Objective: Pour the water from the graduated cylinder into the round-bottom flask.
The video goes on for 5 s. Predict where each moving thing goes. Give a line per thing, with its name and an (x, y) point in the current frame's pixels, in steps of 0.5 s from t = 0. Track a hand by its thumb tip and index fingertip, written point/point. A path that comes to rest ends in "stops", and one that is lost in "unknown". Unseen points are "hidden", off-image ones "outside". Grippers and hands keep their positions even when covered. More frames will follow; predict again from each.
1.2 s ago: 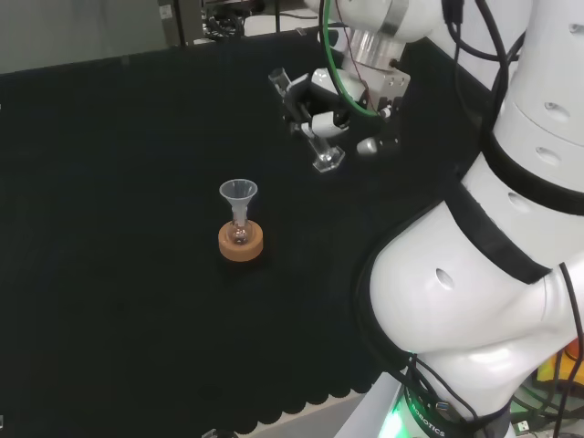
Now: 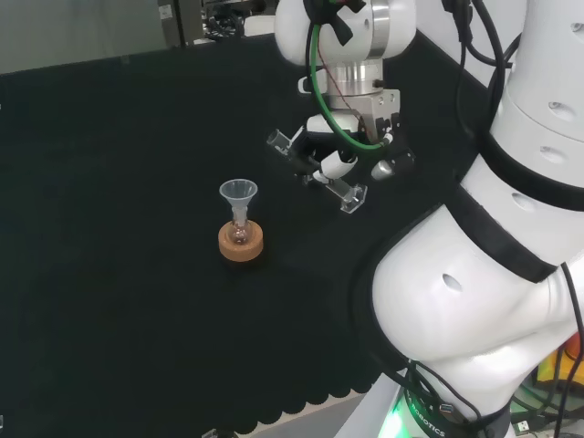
clear graduated cylinder: (315, 170) (310, 177) (311, 184) (315, 187) (311, 187) (308, 186) (307, 185) (307, 184) (307, 180) stops
black and white robot hand: (306, 180)/(294, 159) (302, 188)/(287, 168) (303, 195)/(287, 177) (306, 197)/(290, 181) (304, 198)/(286, 183) (303, 198)/(283, 184) (302, 197)/(282, 183) (302, 195)/(281, 181) (303, 192)/(282, 179) stops

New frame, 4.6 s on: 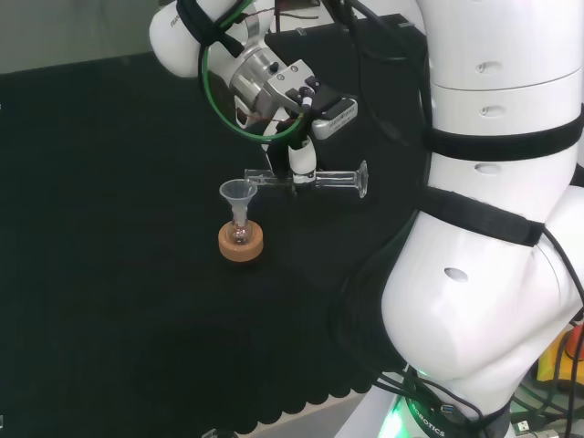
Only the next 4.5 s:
clear graduated cylinder: (306, 179) (306, 177) (307, 175) (308, 173) (308, 171) (308, 170) (306, 170) (303, 169) (301, 165) (303, 159)
black and white robot hand: (302, 190)/(281, 178) (303, 189)/(282, 177) (304, 188)/(283, 176) (305, 186)/(283, 174) (306, 184)/(284, 173) (305, 183)/(283, 172) (303, 183)/(281, 171) (299, 183)/(277, 169) (298, 178)/(277, 161) (298, 172)/(280, 153)

